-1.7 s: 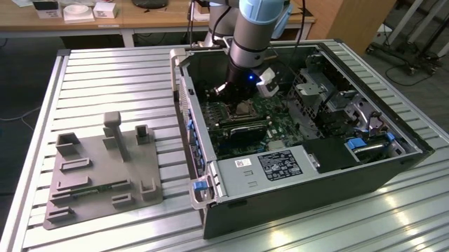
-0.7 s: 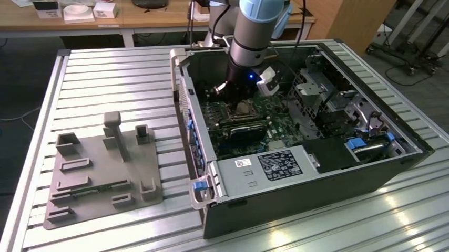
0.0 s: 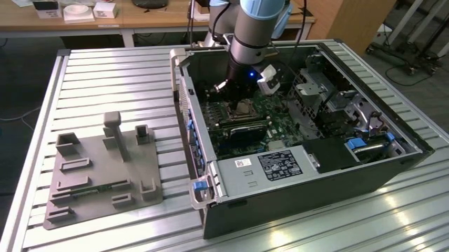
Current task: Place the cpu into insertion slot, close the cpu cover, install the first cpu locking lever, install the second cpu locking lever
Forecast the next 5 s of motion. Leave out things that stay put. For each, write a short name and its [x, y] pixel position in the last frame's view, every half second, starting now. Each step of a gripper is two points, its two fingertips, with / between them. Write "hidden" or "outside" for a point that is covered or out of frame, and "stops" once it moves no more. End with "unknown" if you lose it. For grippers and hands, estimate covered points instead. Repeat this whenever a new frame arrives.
gripper: [233, 108]/[233, 108] [233, 107]/[233, 107] [234, 106]/[234, 106] [237, 106]/[237, 106] [238, 105]/[238, 105] [239, 105]/[239, 105] [239, 105]/[239, 105] [239, 105]/[239, 105] [239, 103]/[239, 103] stops

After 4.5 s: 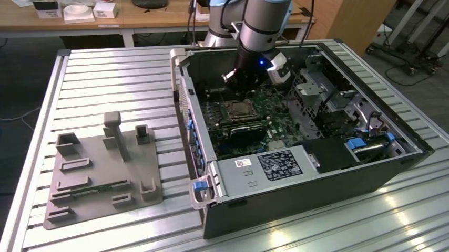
gripper: [240, 100]/[240, 100] [238, 100]/[238, 100] [233, 100]/[233, 100] [228, 101]/[228, 101] [226, 100]/[226, 100] [226, 98]/[226, 98] [223, 98]/[222, 98] [221, 97]/[221, 97] [220, 97]/[220, 97] [217, 96]/[217, 96] [216, 94]/[216, 94]

